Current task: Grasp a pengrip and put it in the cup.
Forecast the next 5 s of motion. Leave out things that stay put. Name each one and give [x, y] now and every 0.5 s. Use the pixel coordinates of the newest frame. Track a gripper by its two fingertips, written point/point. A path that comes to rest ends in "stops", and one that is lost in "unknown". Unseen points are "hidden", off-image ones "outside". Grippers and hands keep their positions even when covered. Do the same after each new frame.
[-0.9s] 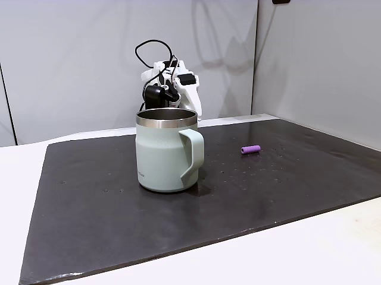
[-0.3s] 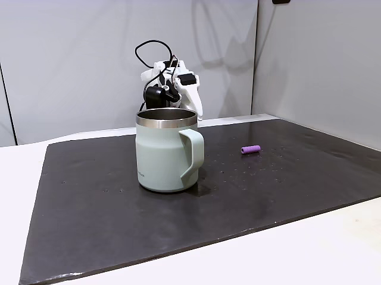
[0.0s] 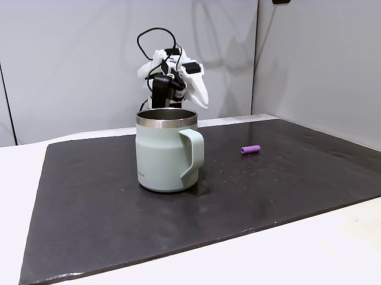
purple pen grip: [251, 150] [251, 150] [251, 150] [251, 150] [251, 150] [248, 149] [248, 133] [252, 88] [226, 75] [193, 73] [161, 70]
white robot gripper: [207, 105]/[205, 108] [216, 80]/[211, 87] [235, 95]/[227, 98] [247, 124]/[236, 120] [255, 148]/[242, 140] [253, 152]/[246, 148] [253, 136]/[248, 133] [256, 89]/[252, 88] [231, 74]/[227, 74] [198, 68]/[196, 70] [165, 63]/[164, 65]

